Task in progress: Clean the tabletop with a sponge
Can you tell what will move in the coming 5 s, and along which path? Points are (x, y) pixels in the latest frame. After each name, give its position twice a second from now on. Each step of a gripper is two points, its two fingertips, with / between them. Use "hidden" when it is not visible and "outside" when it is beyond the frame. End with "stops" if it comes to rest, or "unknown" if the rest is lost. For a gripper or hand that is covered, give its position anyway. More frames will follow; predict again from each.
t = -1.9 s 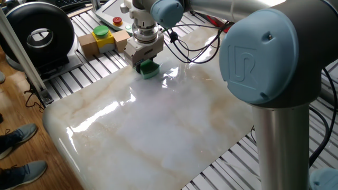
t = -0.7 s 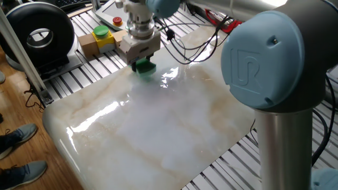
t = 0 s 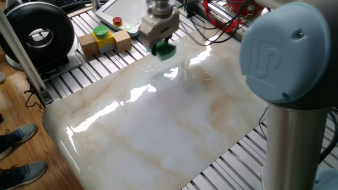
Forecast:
green sponge: (163, 51) (171, 47) (174, 46) (172, 46) (171, 46) (170, 46) stops
gripper: (159, 50)/(160, 49) (167, 47)/(168, 46) (171, 45)/(172, 44) (171, 43)/(172, 42) (169, 43)/(170, 42) (166, 44)/(167, 43) (165, 44)/(166, 43) (164, 45)/(165, 44) (164, 45)/(165, 44) stops

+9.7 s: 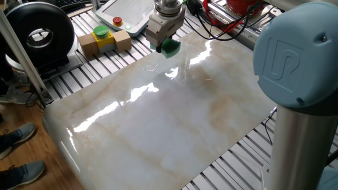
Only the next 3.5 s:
green sponge: (167, 47) (167, 47) (168, 48) (169, 48) (170, 49) (172, 49) stops
gripper: (164, 46)/(165, 45) (164, 46)/(165, 45) (164, 46)/(166, 46) (165, 47)/(166, 46) (166, 47)/(168, 46) (169, 47)/(170, 46) stops

